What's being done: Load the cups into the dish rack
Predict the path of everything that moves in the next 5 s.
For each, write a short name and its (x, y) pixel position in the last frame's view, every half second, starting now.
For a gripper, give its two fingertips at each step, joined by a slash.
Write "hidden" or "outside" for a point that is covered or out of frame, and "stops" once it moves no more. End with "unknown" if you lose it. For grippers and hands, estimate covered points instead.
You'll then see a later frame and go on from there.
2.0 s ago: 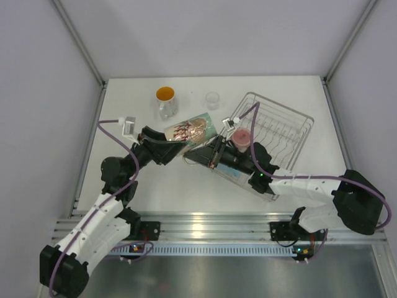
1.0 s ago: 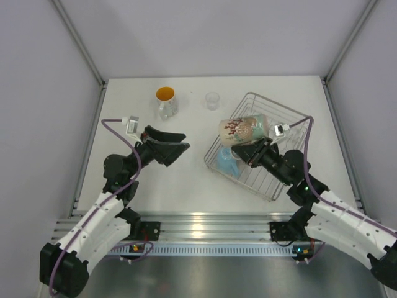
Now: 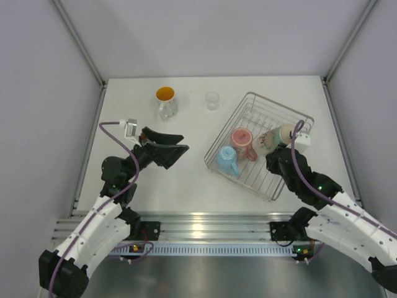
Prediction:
teal and cream patterned mug: (274, 140) (272, 143) (271, 146) (271, 148) (272, 148) (273, 149) stops
robot's left gripper: (183, 136)/(187, 145) (182, 137)/(186, 146) (182, 137)/(186, 147) (182, 137)/(186, 147) (182, 137)/(186, 147) (181, 135)/(187, 142) (168, 106)/(186, 106) (167, 88)/(187, 92) (170, 88)/(187, 91) (172, 100)/(184, 102) (174, 105)/(177, 106)
robot's right gripper: (269, 155)/(272, 156) (270, 162)/(273, 163) (268, 164)/(272, 164) (269, 165)/(272, 166) (270, 162)/(278, 163) (274, 160)/(282, 162) (275, 148)/(287, 151) (279, 147)/(290, 148) (287, 148)/(299, 148) (293, 148)/(306, 149) (293, 148)/(307, 149)

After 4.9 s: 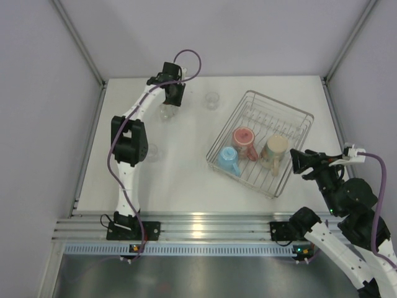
white floral mug with orange interior: (167, 104) (167, 107) (188, 100) (209, 111) (225, 125) (233, 124) (236, 129) (238, 132) (239, 132) (242, 133) (253, 135)
robot's left gripper: (173, 105)/(178, 106) (175, 105)/(177, 105) (182, 81)/(184, 81) (206, 104)/(207, 104) (221, 123)/(221, 124) (229, 127)/(230, 128) (231, 131)/(231, 132) (233, 134)/(233, 135) (234, 134)/(234, 135) (234, 134)/(235, 136) (233, 136)/(235, 143)
robot's right gripper: (293, 148)/(307, 149) (291, 149)/(305, 149) (264, 151)/(276, 148) (238, 150)/(248, 144) (221, 148)/(226, 145) (217, 146)/(219, 144) (222, 151)/(223, 149) (226, 153)/(226, 152) (227, 149)/(228, 148) (229, 149)/(229, 149) (241, 147)/(243, 147)

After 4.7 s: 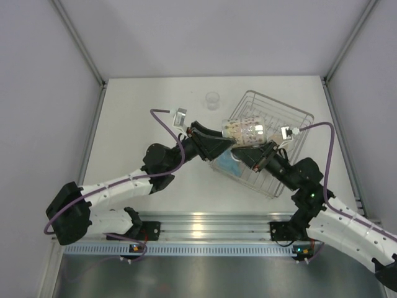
white floral mug with orange interior: (244, 133) (258, 137) (269, 147) (258, 155) (256, 163) (256, 165) (256, 166) (255, 166) (254, 165) stops
robot's left gripper: (234, 135)/(235, 140) (231, 136)/(234, 143) (220, 132)/(226, 141) (212, 132)/(219, 142) (204, 133)/(211, 144) (199, 134)/(205, 146) (199, 134)/(206, 146) (204, 135)/(212, 146) (223, 133)/(236, 138) (246, 139)/(249, 140) (252, 148)/(254, 148)
robot's right gripper: (233, 149)/(234, 148) (247, 151)/(249, 150) (261, 161)/(264, 160) (263, 169)/(267, 168) (260, 176)/(264, 175) (260, 175)/(267, 174) (263, 174)/(266, 175) (263, 174)/(266, 175) (261, 173)/(265, 172) stops

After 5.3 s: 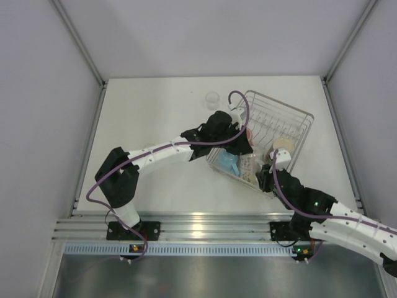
white floral mug with orange interior: (251, 165) (251, 166) (256, 170) (261, 172) (259, 171) stops
robot's left gripper: (251, 151)/(252, 151) (253, 155)/(254, 156) (255, 158)/(257, 159) (249, 145)/(251, 146) (222, 125)/(224, 126) (213, 126)/(216, 126) (211, 124)/(215, 125) (204, 122)/(217, 124) (201, 123)/(215, 125) stops
robot's right gripper: (257, 173)/(261, 172) (256, 173)/(264, 172) (263, 171)/(273, 171) (265, 167)/(274, 167) (258, 166)/(267, 166) (252, 160)/(261, 159) (255, 159)/(263, 158) (262, 146)/(271, 145) (284, 132)/(294, 134) (282, 137)/(294, 139) (275, 138)/(285, 140)

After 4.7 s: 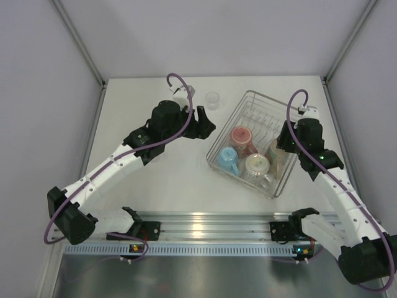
clear drinking glass: hidden (151, 153) (151, 153) (152, 153) (158, 149) (173, 128) (196, 117) (213, 116) (229, 119) (238, 123) (239, 124)
robot's left gripper: (200, 124)/(214, 126) (196, 124)/(211, 126) (159, 127)/(175, 126) (153, 150)/(163, 149) (161, 151)/(161, 151) (174, 125)/(175, 125) (194, 116)/(194, 116) (207, 116)/(207, 116) (225, 117)/(225, 118) (233, 122)/(233, 122) (234, 123)/(234, 123)
robot's right gripper: (279, 138)/(290, 140) (275, 138)/(287, 139) (281, 132)/(298, 135) (281, 134)/(298, 136) (280, 134)/(298, 136) (265, 135)/(283, 134) (263, 133)/(278, 128) (258, 138)/(266, 131) (259, 132)/(264, 120) (241, 130)/(246, 119) (235, 129)/(240, 120)

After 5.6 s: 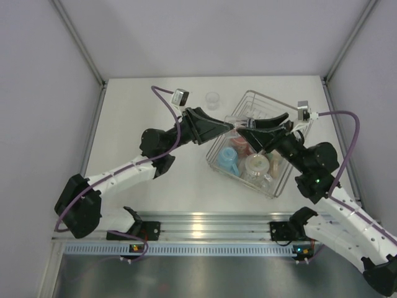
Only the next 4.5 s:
clear drinking glass: (239, 126) (257, 115) hidden hidden hidden hidden (267, 115) stops
robot's left gripper: (233, 125)/(229, 126) (220, 126)/(223, 130) (195, 130)/(210, 136) (190, 134)/(205, 141) (190, 136)/(205, 143) (191, 137)/(207, 142) (193, 136)/(210, 140) (192, 102)/(214, 106) (203, 92)/(219, 98) (210, 92)/(221, 98)
robot's right gripper: (239, 127)/(243, 121) (253, 116)/(263, 114) (266, 88)/(279, 88) (265, 93)/(276, 94) (264, 105)/(275, 106) (262, 114)/(272, 115) (262, 115)/(278, 117) (270, 100)/(287, 101) (272, 137)/(289, 132) (270, 146)/(286, 140)

